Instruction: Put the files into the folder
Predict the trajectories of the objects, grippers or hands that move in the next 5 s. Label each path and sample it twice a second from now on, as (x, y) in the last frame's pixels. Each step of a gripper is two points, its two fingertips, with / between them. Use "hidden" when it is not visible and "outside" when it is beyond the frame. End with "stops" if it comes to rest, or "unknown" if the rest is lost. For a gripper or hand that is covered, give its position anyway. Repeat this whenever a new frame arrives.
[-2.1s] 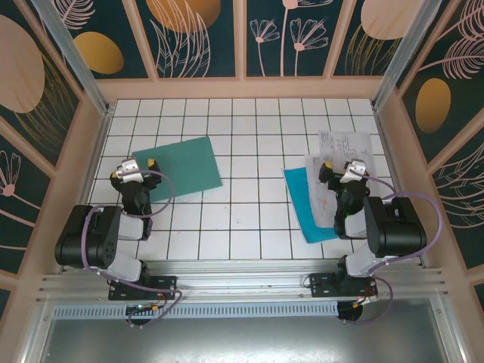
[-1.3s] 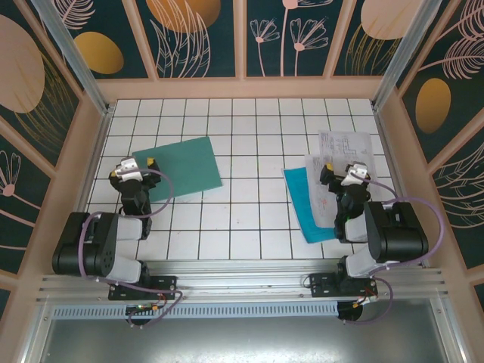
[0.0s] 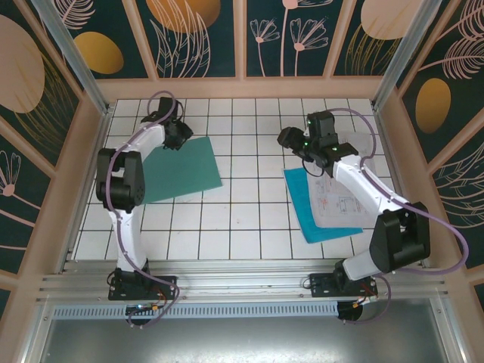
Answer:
green folder: (176, 169) (183, 170) (206, 171) (220, 176) (219, 177) (220, 176) (222, 175) (226, 175) stops
robot's left gripper: (182, 142)/(187, 136) (201, 152)/(209, 146) (234, 165)/(244, 162) (244, 175)/(258, 172) (184, 171)/(198, 158) (179, 191)/(192, 176) (187, 176)/(197, 162) (194, 162)/(204, 149) (193, 162)/(204, 148) (208, 186)/(220, 172) (212, 197)/(223, 182)
robot's right gripper: (282, 138)/(295, 146) (278, 142)/(291, 150) (278, 149)/(291, 157) (276, 152)/(288, 161) (263, 162)/(274, 169) (251, 158)/(261, 165) (252, 164)/(261, 171) (251, 184)/(261, 192) (255, 181)/(264, 189) (251, 175)/(261, 182) (250, 178)/(260, 184)

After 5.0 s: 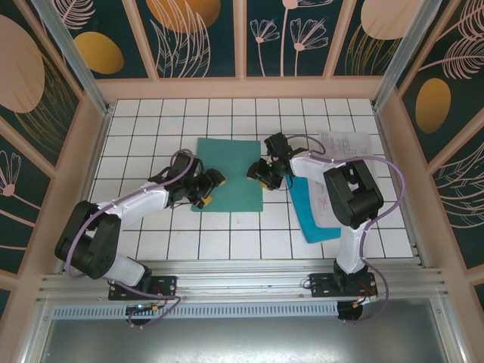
robot's left gripper: (212, 197)/(223, 182) (211, 204)/(222, 188) (212, 214)/(221, 196) (215, 211)/(221, 196) (220, 208)/(224, 195) (223, 201)/(224, 196) (223, 202)/(223, 201) (220, 207)/(222, 195) (210, 207)/(213, 195) (210, 206)/(212, 196) (212, 203)/(214, 194)

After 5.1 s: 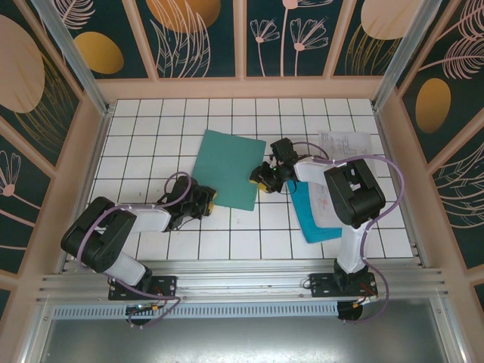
robot's left gripper: (213, 202)/(215, 194) (219, 200)/(221, 193) (228, 194)/(228, 193) (229, 191)/(229, 191) (229, 191)/(229, 190) (226, 197)/(227, 190) (234, 162)/(246, 157) (243, 173)/(257, 181) (244, 176)/(248, 179) (244, 173)/(244, 174) (239, 167)/(239, 167)
robot's right gripper: (252, 181)/(258, 187) (250, 180)/(258, 186) (250, 179)/(257, 186) (249, 176)/(257, 183) (249, 171)/(255, 177) (251, 171)/(252, 171) (251, 166)/(252, 166) (250, 161)/(251, 161) (251, 161)/(251, 162) (267, 145)/(275, 156) (255, 170)/(256, 170)

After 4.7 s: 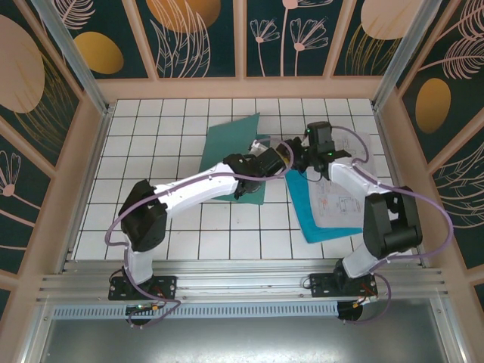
green folder: (231, 162) (232, 162) (225, 165) (218, 167) (212, 170) (215, 175) (217, 180) stops
white printed sheet: (348, 163) (348, 163) (348, 163) (348, 163) (348, 163) (348, 163) (348, 163) (347, 161) (347, 159) (346, 157) (336, 154)
white printed sheet: (340, 191) (340, 191) (340, 191) (340, 191) (340, 191) (340, 191) (340, 191) (337, 187) (333, 183) (329, 178) (322, 176)
blue sheet: (323, 201) (323, 201) (323, 201) (323, 201) (323, 201) (323, 201) (323, 201) (319, 196) (315, 190) (311, 185) (310, 185)
robot's left gripper: (242, 169)/(243, 170) (233, 162)/(233, 163) (158, 161)/(170, 158) (133, 153)/(157, 141) (206, 174)/(218, 169) (210, 201)/(218, 197) (220, 206)/(228, 202) (235, 190)/(244, 187) (237, 195)/(245, 193) (239, 194)/(247, 191) (244, 192)/(251, 190)
robot's right gripper: (277, 151)/(282, 157) (253, 173)/(253, 174) (256, 179)/(256, 179) (257, 180)/(257, 180) (258, 181)/(258, 181) (260, 187)/(260, 187) (271, 186)/(278, 189) (291, 193)/(298, 197) (282, 177)/(287, 182) (318, 160)/(324, 168) (342, 173)/(347, 181)

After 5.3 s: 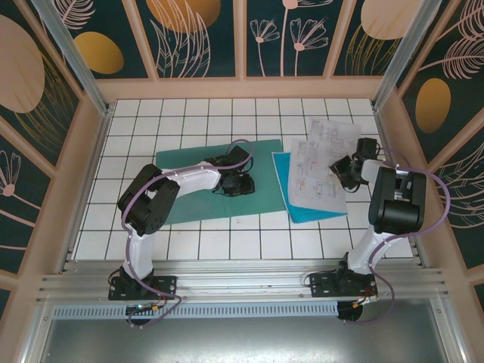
white printed sheet: (331, 153) (319, 150) (304, 152) (303, 153) (303, 154) (302, 153) (302, 153) (299, 151) (278, 149) (248, 157) (230, 165)
white printed sheet: (318, 175) (306, 173) (290, 176) (289, 177) (290, 178) (290, 178) (293, 178) (293, 178) (291, 181) (287, 186) (288, 186)
blue sheet: (309, 185) (299, 183) (287, 187) stops
robot's left gripper: (243, 191)/(250, 190) (243, 191)/(250, 190) (241, 189)/(249, 188) (257, 171)/(266, 168) (267, 172)/(278, 169) (270, 176)/(279, 172) (275, 174)/(275, 174) (277, 168)/(277, 168) (264, 164)/(265, 164) (231, 173)/(231, 173) (212, 187)/(213, 187)
robot's right gripper: (333, 171)/(338, 179) (320, 169)/(325, 177) (305, 170)/(309, 178) (318, 165)/(323, 173) (324, 165)/(329, 173) (321, 167)/(327, 174) (320, 167)/(326, 174) (321, 163)/(327, 170) (314, 159)/(320, 167) (295, 163)/(302, 170) (272, 165)/(279, 171)

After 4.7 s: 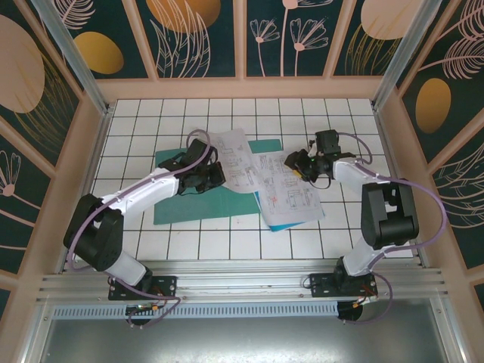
white printed sheet: (235, 162) (225, 168) (220, 171) (216, 174) (215, 175) (214, 174) (215, 174) (216, 173) (220, 167) (223, 158) (218, 150)
robot's left gripper: (222, 180)/(222, 179) (205, 193)/(206, 192) (199, 199)/(199, 198) (194, 203)/(194, 203) (194, 205)/(194, 205) (194, 205)/(195, 205) (195, 205)/(195, 205) (195, 205)/(196, 205) (181, 196)/(195, 190) (149, 205)/(163, 186) (148, 216)/(158, 193)
robot's right gripper: (286, 164)/(293, 171) (258, 167)/(266, 173) (241, 168)/(250, 173) (239, 172)/(248, 177) (235, 170)/(244, 174) (228, 170)/(236, 174) (228, 171)/(235, 175) (228, 177)/(233, 179) (235, 172)/(235, 172) (234, 161)/(235, 161) (228, 153)/(228, 153)

